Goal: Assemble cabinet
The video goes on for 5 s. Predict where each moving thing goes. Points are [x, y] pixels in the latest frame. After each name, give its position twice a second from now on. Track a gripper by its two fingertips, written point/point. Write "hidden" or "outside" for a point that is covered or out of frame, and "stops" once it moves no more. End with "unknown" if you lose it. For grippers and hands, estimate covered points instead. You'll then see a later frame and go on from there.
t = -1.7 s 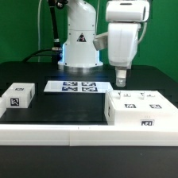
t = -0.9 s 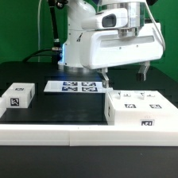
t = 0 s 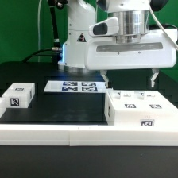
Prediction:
white cabinet body with two doors: [140, 109] [140, 109] [140, 109] [140, 109] [140, 109] [140, 109] [140, 109] [140, 109] [136, 108] [136, 104] [137, 100]
gripper: [113, 88]/[148, 87] [114, 90]/[148, 89] [113, 92]/[147, 91] [115, 96]/[149, 94] [114, 105]/[147, 104] [110, 106]/[143, 105] [111, 108]/[145, 106] [116, 108]/[141, 107] [124, 108]/[133, 107] [125, 108]/[132, 107] [131, 90]/[131, 90]

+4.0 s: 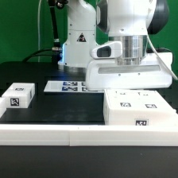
white cabinet body with two doors: [136, 108] [136, 104] [137, 100] [137, 96] [137, 94] [138, 93] [140, 93] [141, 95] stops
gripper: [124, 108]/[133, 107] [125, 108]/[132, 107] [131, 90]/[131, 90] [130, 82]/[130, 82] [132, 70]/[132, 70] [132, 68]/[132, 68] [136, 61]/[136, 61] [136, 61]/[136, 61] [137, 56]/[137, 56] [131, 57]/[143, 56] [119, 58]/[155, 55]

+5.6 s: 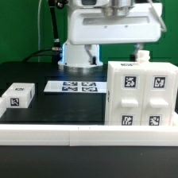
white rectangular cabinet top: [19, 95] [19, 95] [19, 95] [19, 95] [19, 95] [19, 95] [19, 95] [21, 96] [24, 88] [36, 71] [54, 56]
gripper: [97, 64]/[131, 62] [83, 66]/[117, 65] [63, 68]/[97, 66] [28, 72]/[62, 70] [6, 78]/[39, 76] [3, 86]/[35, 84] [2, 92]/[34, 91] [7, 92]/[30, 91] [8, 91]/[30, 90] [20, 61]/[43, 60] [50, 31]/[75, 30]

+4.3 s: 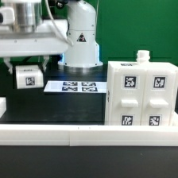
white cabinet body with two doors: [142, 96] [142, 96] [142, 96] [142, 96] [142, 96] [142, 96] [142, 96] [142, 96] [143, 97] [145, 97] [145, 97]
white rectangular cabinet top: [29, 77] [47, 62] [65, 47] [82, 33] [113, 30] [136, 32] [138, 37] [144, 42] [147, 44] [149, 44] [150, 45]
gripper: [14, 74]/[37, 73] [35, 41]/[59, 40] [67, 27]/[93, 26] [66, 28]/[92, 27] [94, 27]/[122, 25] [117, 28]/[148, 27] [120, 32]/[150, 30] [126, 39]/[156, 38] [128, 39]/[158, 38] [130, 39]/[160, 38] [131, 39]/[161, 38]

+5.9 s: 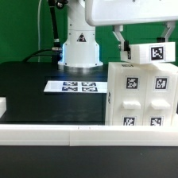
white cabinet body with two doors: [143, 98] [143, 98] [143, 98] [144, 98] [145, 98] stops
gripper: [128, 50]/[158, 47] [128, 50]/[158, 47] [128, 50]/[159, 48] [130, 50]/[162, 48] [136, 50]/[164, 49] [143, 49]/[164, 50] [148, 49]/[160, 50] [148, 47]/[165, 48] [150, 36]/[172, 34] [147, 38]/outside [142, 37]/outside

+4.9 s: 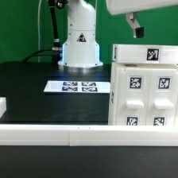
gripper: [143, 37]/outside [140, 38]/outside [143, 37]/outside [141, 38]/[176, 34] [143, 42]/[163, 39] [149, 47]/[153, 42] [148, 55]/[149, 49] [146, 55]/[147, 50] [143, 55]/[150, 50] [137, 55]/[156, 51] [134, 54]/[162, 52]

